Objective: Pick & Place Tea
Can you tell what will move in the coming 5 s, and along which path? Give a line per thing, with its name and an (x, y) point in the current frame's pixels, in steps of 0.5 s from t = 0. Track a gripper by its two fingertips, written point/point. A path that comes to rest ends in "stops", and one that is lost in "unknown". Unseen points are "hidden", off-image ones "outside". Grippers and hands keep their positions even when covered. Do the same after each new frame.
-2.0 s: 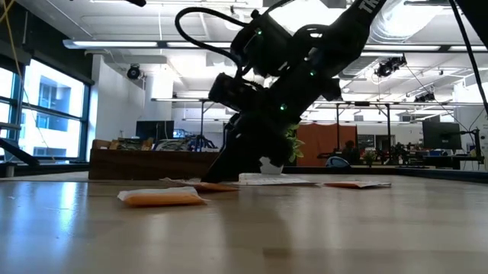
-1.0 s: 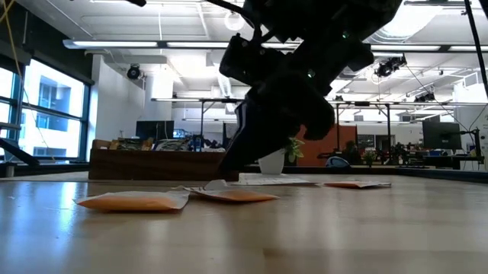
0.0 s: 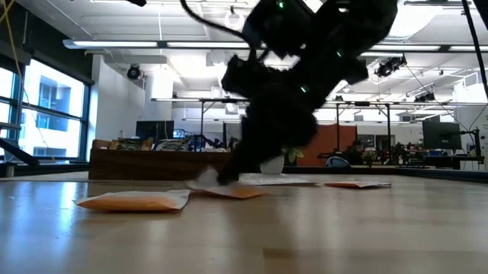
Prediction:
white and orange tea packet: (225, 186) (218, 154) (214, 148) (213, 153) (213, 154) (213, 154) (213, 154) (213, 154) (213, 154) (213, 154) hidden
white and orange tea packet: (355, 185) (355, 185) (355, 185) (355, 185) (355, 185) (355, 185) (357, 185) (354, 184) (272, 101) (214, 136) (208, 149)
robot's left gripper: (146, 4)/outside (145, 4)/outside (146, 4)/outside (146, 4)/outside (144, 7)/outside (148, 14)/(153, 4) (150, 17)/(155, 7) (157, 30)/(164, 22) (157, 32)/(164, 24) (153, 33)/(159, 25) (152, 34)/(157, 26)
robot's right gripper: (218, 180)/(218, 180) (221, 118)/(221, 118) (215, 131)/(217, 131) (202, 97)/(208, 99) (274, 69)/(275, 70) (337, 132)/(340, 132) (354, 179)/(359, 180) (361, 187)/(363, 187) (271, 88)/(271, 88) (205, 113)/(205, 113) (208, 135)/(208, 134)

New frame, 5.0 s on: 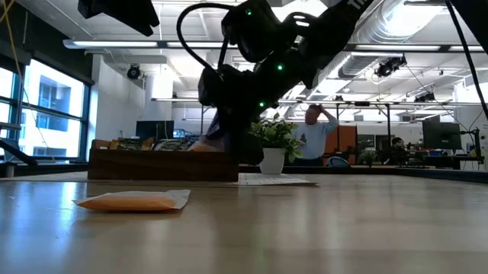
white and orange tea packet: hidden hidden hidden hidden hidden hidden hidden hidden hidden (483, 200) (403, 198)
robot's left gripper: (152, 34)/(157, 26) (152, 34)/(157, 26) (152, 34)/(158, 26) (152, 34)/(158, 26) (155, 32)/(161, 24) (148, 54)/(152, 43) (126, 97)/(128, 82) (121, 146)/(125, 135) (118, 147)/(122, 136) (130, 146)/(136, 134) (132, 151)/(138, 139)
robot's right gripper: (208, 136)/(208, 136) (211, 131)/(211, 130) (195, 138)/(195, 136) (202, 137)/(202, 127) (166, 98)/(168, 96) outside/(191, 14) (340, 84)/(320, 92) outside outside outside (422, 240)/(419, 239)

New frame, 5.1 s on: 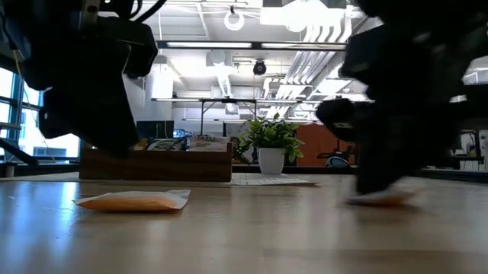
white and orange tea packet: (383, 197) (235, 86) (223, 106) (212, 125) (206, 133) (203, 134) (200, 138) (200, 141) stops
robot's left gripper: (128, 154)/(134, 142) (140, 129)/(149, 114) (129, 126)/(137, 114) (121, 126)/(128, 115) (119, 127)/(126, 116) (114, 129)/(120, 118) (135, 109)/(143, 93) (181, 60)/(190, 37) (174, 66)/(183, 42) stops
robot's right gripper: (379, 225)/(376, 224) (229, 83)/(229, 83) (207, 111)/(207, 111) (209, 130)/(209, 130) (209, 130)/(210, 131) (202, 126)/(203, 126) (200, 131)/(201, 132) (199, 133)/(202, 135) (199, 134)/(203, 136) (205, 137)/(209, 138) (196, 133)/(199, 134)

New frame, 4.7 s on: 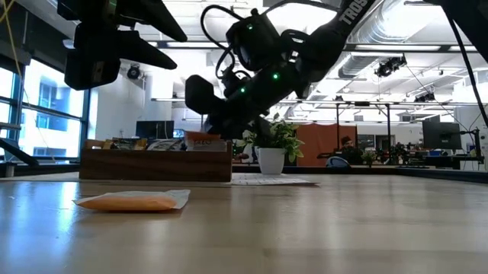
white and orange tea packet: (133, 201) (133, 201) (133, 201) (133, 201) (133, 201) (133, 201) (133, 201) (133, 201) (133, 201) (157, 197) (212, 190)
robot's left gripper: (172, 65)/(181, 41) (173, 65)/(181, 41) (173, 65)/(181, 41) (173, 65)/(181, 41) (172, 65)/(181, 42) (173, 64)/(181, 40) (173, 64)/(181, 40) (181, 65)/(190, 42) (187, 68)/(197, 48) (197, 73)/(205, 55) (181, 121)/(191, 109)
robot's right gripper: (199, 136)/(202, 137) (200, 129)/(203, 131) (200, 134)/(203, 135) (210, 142)/(214, 143) (215, 131)/(219, 131) (211, 116)/(215, 117) (190, 116)/(193, 116) (188, 73)/(188, 76) (154, 105)/(154, 105) (182, 208)/(182, 207) (269, 198)/(269, 198)

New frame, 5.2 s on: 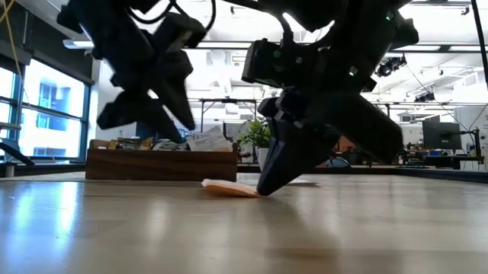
white and orange tea packet: (232, 189) (220, 190) (217, 187) (216, 172) (207, 120) (211, 138) (213, 146) stops
robot's left gripper: (178, 138)/(189, 127) (177, 188)/(192, 179) (195, 182)/(205, 174) (208, 163)/(208, 163) (199, 97)/(199, 97) (199, 139)/(199, 139) (205, 134)/(205, 134) (207, 135)/(207, 135) (215, 129)/(215, 129) (221, 124)/(222, 124) (222, 126)/(222, 126)
robot's right gripper: (269, 205)/(269, 205) (253, 203)/(253, 203) (247, 198)/(247, 198) (251, 167)/(250, 166) (278, 83)/(278, 82) (275, 86)/(275, 85) (264, 103)/(264, 102) (219, 127)/(219, 127) (223, 150)/(223, 150) stops

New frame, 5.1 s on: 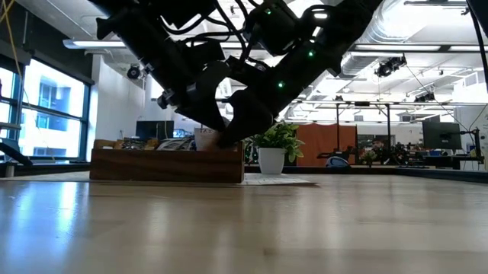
white and orange tea packet: (214, 144) (222, 142) stops
robot's left gripper: (220, 127)/(222, 127) (207, 112)/(216, 111) (149, 73)/(157, 70) (113, 62)/(115, 55) (119, 22)/(110, 12) (117, 59)/(105, 51) (118, 75)/(107, 68) stops
robot's right gripper: (224, 152)/(224, 152) (224, 154)/(224, 154) (244, 84)/(244, 84) (345, 25)/(345, 25) outside (417, 11)/(416, 11) (407, 24)/(406, 24) (407, 20)/(406, 21) (400, 49)/(399, 50) (400, 55)/(399, 55) (400, 55)/(399, 55)

